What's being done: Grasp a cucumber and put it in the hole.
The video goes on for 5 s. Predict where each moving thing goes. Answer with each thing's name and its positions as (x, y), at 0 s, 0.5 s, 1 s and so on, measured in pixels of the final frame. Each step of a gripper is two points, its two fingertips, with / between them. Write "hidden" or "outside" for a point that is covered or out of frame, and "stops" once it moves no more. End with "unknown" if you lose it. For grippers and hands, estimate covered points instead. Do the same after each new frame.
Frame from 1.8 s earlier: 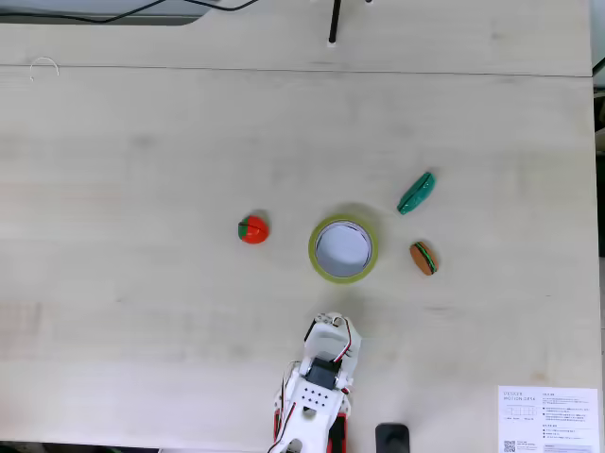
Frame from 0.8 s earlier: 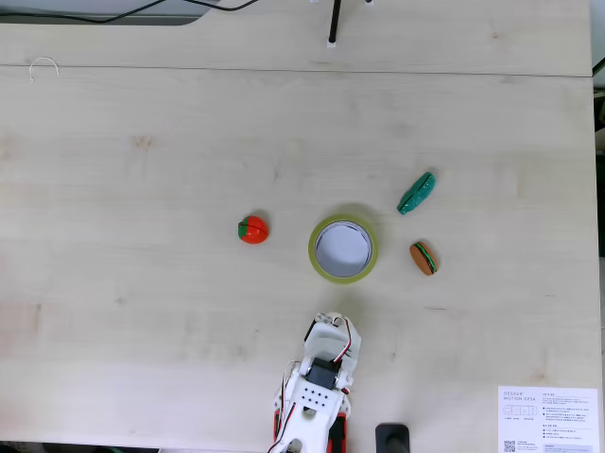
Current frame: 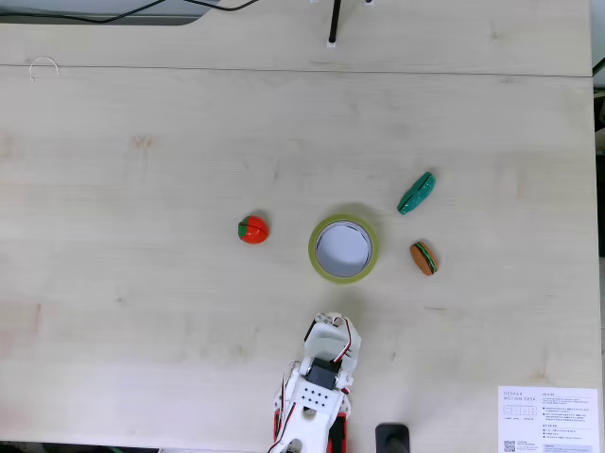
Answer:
gripper: (346, 322)/(346, 322) (346, 322)/(346, 322) (347, 321)/(345, 320) (349, 314)/(349, 313) (355, 302)/(355, 302) (367, 276)/(367, 276) (399, 225)/(394, 221) (415, 206)/(398, 189) (428, 196)/(408, 173) (425, 206)/(402, 180) (432, 206)/(409, 180)

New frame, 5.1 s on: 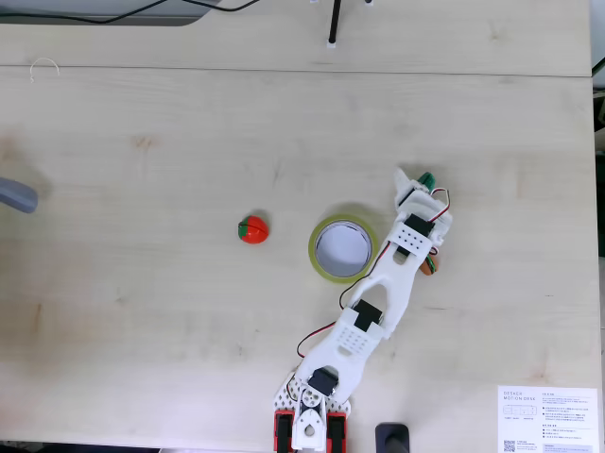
green toy cucumber: (416, 193) (416, 193) (417, 193) (418, 193) (418, 193) (415, 209) (409, 210) (366, 228) (343, 244) stops
gripper: (433, 206)/(411, 183) (432, 209)/(413, 193) (431, 211)/(415, 199) (423, 212)/(413, 204) (423, 212)/(414, 206) (419, 220)/(410, 214) (423, 215)/(414, 209) (379, 229)/(369, 224) (346, 257)/(335, 254) (350, 251)/(340, 247) (357, 250)/(330, 239)

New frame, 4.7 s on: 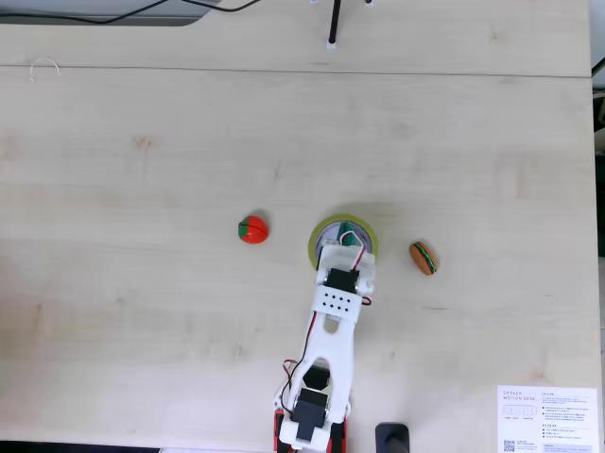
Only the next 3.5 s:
gripper: (355, 251)/(344, 247) (357, 250)/(317, 235) (357, 251)/(317, 236) (352, 270)/(322, 258) (348, 288)/(321, 277) (349, 297)/(325, 287) (345, 309)/(331, 303) (343, 318)/(339, 316)

